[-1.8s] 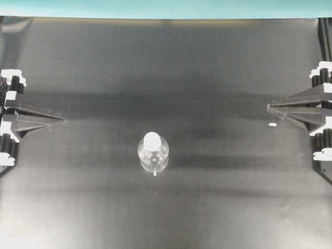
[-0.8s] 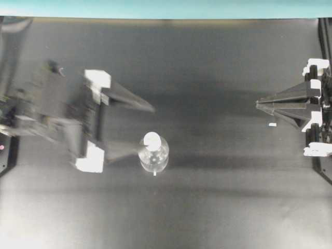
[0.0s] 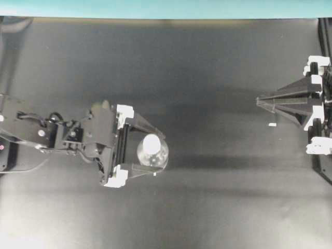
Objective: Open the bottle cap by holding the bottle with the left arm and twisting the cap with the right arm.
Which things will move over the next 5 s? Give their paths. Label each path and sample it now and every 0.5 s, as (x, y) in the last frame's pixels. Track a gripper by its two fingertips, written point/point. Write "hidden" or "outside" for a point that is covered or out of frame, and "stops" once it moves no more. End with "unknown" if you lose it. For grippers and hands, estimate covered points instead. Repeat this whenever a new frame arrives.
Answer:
left gripper: (165, 137)/(162, 169) (159, 140)/(160, 169) (158, 141)/(160, 168) stops
right gripper: (257, 100)/(257, 103) (255, 102)/(255, 105) (258, 107)/(258, 110) (235, 113)/(224, 123) (212, 119)/(190, 136) (188, 126)/(163, 142) (171, 130)/(145, 147) (165, 134)/(142, 148) (159, 137)/(145, 147) (154, 136)/(149, 148) (149, 136)/(154, 149)

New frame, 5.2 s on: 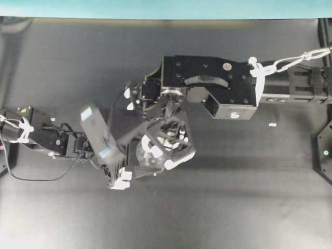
right gripper: (147, 135)/(155, 149) (144, 133)/(156, 151) (142, 130)/(158, 153) (148, 126)/(158, 155) (163, 129)/(146, 151) (166, 133)/(143, 149) (162, 136)/(145, 148) (158, 138)/(148, 149) (153, 135)/(153, 150) (148, 136)/(156, 150) (145, 135)/(159, 154)

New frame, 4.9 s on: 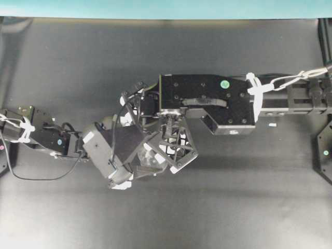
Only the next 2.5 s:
right gripper: (145, 135)/(158, 154) (144, 130)/(162, 155) (146, 129)/(160, 157) (150, 125)/(160, 156) (173, 118)/(176, 151) (201, 117)/(201, 148)

